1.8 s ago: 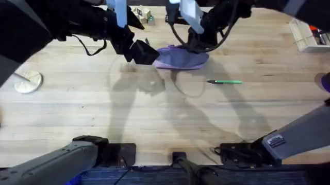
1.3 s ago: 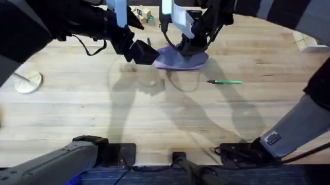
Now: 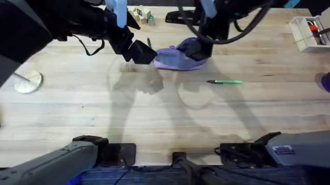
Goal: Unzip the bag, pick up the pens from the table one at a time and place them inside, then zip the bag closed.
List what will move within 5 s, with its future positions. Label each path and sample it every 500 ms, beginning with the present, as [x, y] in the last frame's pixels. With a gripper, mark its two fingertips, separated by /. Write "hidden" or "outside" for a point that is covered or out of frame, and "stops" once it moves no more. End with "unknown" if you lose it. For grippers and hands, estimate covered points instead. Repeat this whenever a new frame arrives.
dark green and black pen: [150, 49] [150, 49] [150, 49] [150, 49] [150, 49] [150, 49] [150, 49] [150, 46] [150, 42] [154, 22] [181, 12]
robot's left gripper: [141, 28]/[156, 50] [115, 16]/[142, 20] [122, 12]/[149, 15] [126, 16]/[153, 16] [132, 33]/[155, 29] [139, 46]/[159, 42] [141, 47]/[161, 44] [146, 47]/[153, 46] [150, 45]/[150, 45] [157, 15]/[157, 15] [189, 3]/[189, 3]
robot's right gripper: [183, 50]/[189, 23] [189, 40]/[208, 16] [200, 30]/[224, 2] [200, 29]/[224, 1] [200, 29]/[224, 1] [200, 30]/[224, 2] [200, 30]/[224, 3] [200, 30]/[224, 3] [205, 26]/[232, 3] [237, 43]/[267, 16] [250, 83]/[275, 55]

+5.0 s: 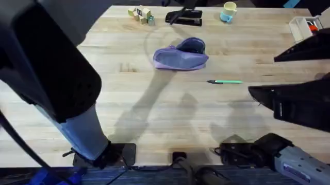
dark green and black pen: [181, 12] [201, 31] [202, 40] [203, 44] [188, 52] [182, 57] hidden hidden hidden hidden hidden
robot's left gripper: [189, 3]/[189, 3] [207, 27]/[207, 27] [208, 37]/[208, 37] [207, 41]/[207, 41] [186, 53]/[186, 53] [179, 43]/[188, 60] [173, 28]/[185, 48] [152, 9]/[168, 28] stops
robot's right gripper: [250, 83]/[275, 55] [251, 83]/[278, 55] [251, 83]/[279, 55] [252, 82]/[279, 55] [252, 81]/[280, 53] [254, 78]/[284, 51] [255, 75]/[287, 49] [264, 72]/[303, 47] [247, 85]/[275, 62] [254, 73]/[274, 53] [249, 78]/[261, 58]

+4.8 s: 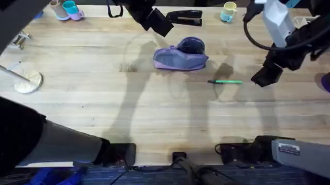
light green pen with black cap: [225, 82] [225, 82] [225, 82] [225, 82] [225, 82] [225, 81] [226, 79] [229, 72] [220, 54] [207, 47] hidden
robot's left gripper: [152, 9]/[169, 28] [152, 9]/[169, 28] [152, 9]/[169, 27] [152, 9]/[169, 28] [152, 9]/[169, 28] [152, 9]/[169, 28] [152, 10]/[168, 29] [152, 11]/[168, 30] [147, 22]/[160, 41] [134, 19]/[145, 39] [135, 21]/[145, 40]
robot's right gripper: [252, 77]/[265, 56] [241, 79]/[248, 58] [234, 83]/[235, 63] [228, 85]/[229, 65] [224, 93]/[225, 74] [223, 85]/[224, 81] [224, 82]/[224, 82] [230, 75]/[230, 75] [226, 50]/[226, 50] [208, 45]/[208, 45] [188, 51]/[188, 51]

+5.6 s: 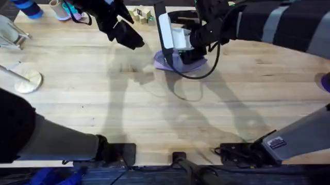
robot's left gripper: [135, 22]/[145, 41] [135, 22]/[145, 41] [132, 21]/[143, 41] [133, 19]/[143, 39] [142, 24]/[147, 42] [146, 29]/[149, 46] stops
robot's right gripper: [179, 54]/[178, 46] [181, 61]/[177, 39] [179, 49]/[183, 22] [183, 50]/[198, 29] [185, 53]/[205, 40] [186, 55]/[206, 43] [182, 38]/[204, 28] [166, 33]/[187, 25] [159, 40]/[178, 31] [154, 41]/[173, 33] [152, 48]/[170, 41]

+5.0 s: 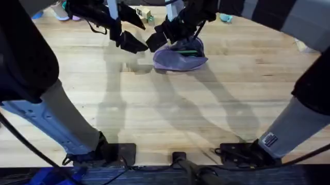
purple zippered pencil bag: [181, 55] [181, 57] [181, 56] [184, 52] [184, 52] [184, 52] stops
robot's left gripper: [146, 28]/[149, 45] [146, 28]/[149, 45] [146, 28]/[149, 45] [146, 28]/[149, 45] [156, 32]/[158, 49] [163, 35]/[164, 51] [168, 44]/[168, 44] [171, 42]/[171, 42] [171, 43]/[171, 43] [170, 45]/[170, 45] [168, 47]/[168, 47]
robot's right gripper: [152, 48]/[170, 41] [159, 50]/[164, 48] [161, 49]/[161, 49] [165, 37]/[165, 37] [165, 37]/[165, 37] [166, 38]/[166, 38] [166, 38]/[166, 38] [173, 33]/[173, 33] [188, 34]/[188, 34] [205, 38]/[206, 38] [236, 50]/[236, 49]

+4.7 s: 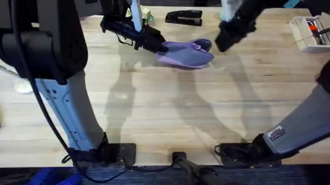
robot's left gripper: [169, 47]/[169, 47] [168, 47]/[168, 47] [167, 40]/[168, 54] [158, 37]/[160, 50] [153, 22]/[155, 38] stops
robot's right gripper: [220, 48]/[220, 48] [238, 47]/[238, 47] [237, 24]/[268, 13] [229, 25]/[259, 16] [207, 28]/[236, 24] [183, 48]/[210, 40] [181, 43]/[208, 38] [177, 51]/[197, 47] [183, 50]/[190, 48] [186, 49]/[186, 49] [189, 39]/[189, 39]

